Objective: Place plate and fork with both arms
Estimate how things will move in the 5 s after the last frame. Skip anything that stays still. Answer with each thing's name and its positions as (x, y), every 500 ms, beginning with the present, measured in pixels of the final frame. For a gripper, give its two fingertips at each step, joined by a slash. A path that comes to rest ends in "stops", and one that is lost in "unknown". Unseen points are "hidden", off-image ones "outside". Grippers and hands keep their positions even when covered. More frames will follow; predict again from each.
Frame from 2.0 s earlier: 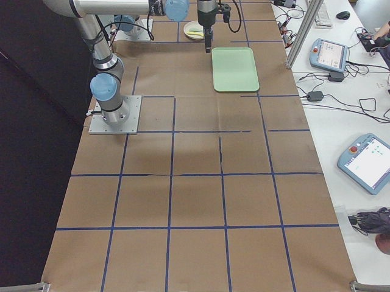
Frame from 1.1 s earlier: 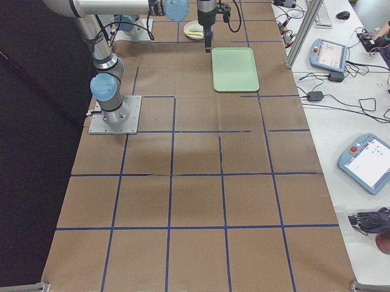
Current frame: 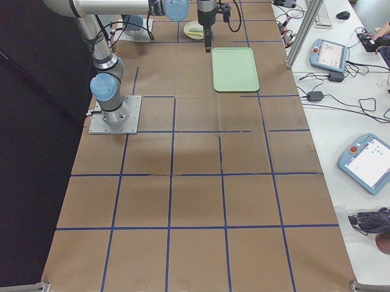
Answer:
white round plate: (197, 30) (197, 30) (197, 30) (197, 30) (197, 30) (197, 30) (198, 30) (201, 30) (203, 31) (213, 36) (224, 43)
yellow plastic fork: (197, 33) (197, 33) (197, 33) (197, 33) (197, 33) (197, 33) (198, 34) (201, 34) (203, 35) (212, 40) (224, 47)
pale green spoon: (199, 30) (199, 30) (199, 30) (199, 30) (199, 30) (199, 30) (200, 30) (202, 30) (204, 31) (214, 36) (225, 43)
robot's left gripper: outside (193, 2)/(191, 7) (198, 10)/(195, 14) (201, 16)/(198, 20) (202, 19)/(200, 22) (202, 21)/(200, 23) (201, 22)/(201, 23) (201, 23)/(201, 23) (203, 23)/(203, 23) (210, 25)/(209, 26) (223, 34)/(223, 34)

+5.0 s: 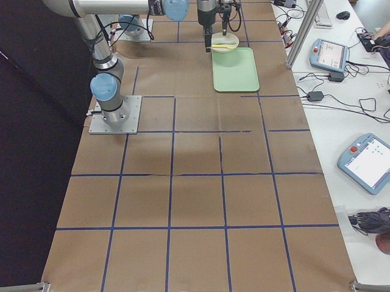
white round plate: (224, 42) (232, 56) (234, 61) (236, 64) stops
yellow plastic fork: (223, 46) (231, 61) (234, 65) (235, 69) stops
pale green spoon: (225, 43) (233, 57) (236, 62) (238, 65) stops
robot's left gripper: (222, 33)/(222, 33) (234, 47)/(234, 47) (237, 54)/(237, 54) (238, 56)/(238, 57) (239, 57)/(239, 57) (239, 56)/(238, 57) (238, 45)/(237, 48) (222, 15)/(220, 20) outside outside outside
robot's right gripper: (208, 40)/(208, 52) (208, 40)/(208, 52) (208, 40)/(208, 52) (208, 40)/(208, 52) (208, 40)/(208, 52) (208, 40)/(208, 52) (208, 40)/(208, 52) (209, 39)/(209, 51) (214, 37)/(215, 48) (226, 32)/(228, 43) (233, 36)/(234, 46)

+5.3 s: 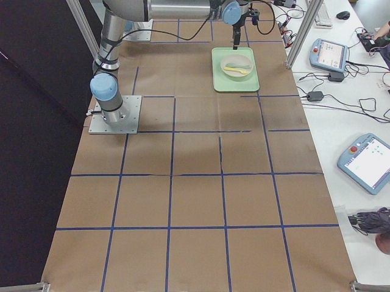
robot's right gripper: (235, 40)/(235, 50) (237, 50)/(237, 60) (239, 57)/(238, 67) (238, 62)/(238, 69) (237, 66)/(237, 70) (238, 68)/(237, 72) (238, 69)/(237, 73) (237, 69)/(237, 73) (237, 70)/(237, 73) (238, 70)/(238, 72) (239, 66)/(239, 68)

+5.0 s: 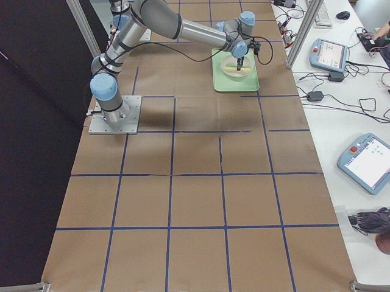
yellow plastic fork: (238, 68) (237, 70) (236, 71) (235, 76) (235, 85) stops
robot's right gripper: (239, 67)/(239, 68) (238, 61)/(238, 62) (238, 66)/(238, 67) (236, 78)/(236, 80) (236, 84)/(236, 85) (237, 83)/(237, 86) (238, 70)/(239, 81) (230, 59)/(232, 71) (215, 44)/(216, 56) (207, 40)/(207, 52) (207, 41)/(207, 53)

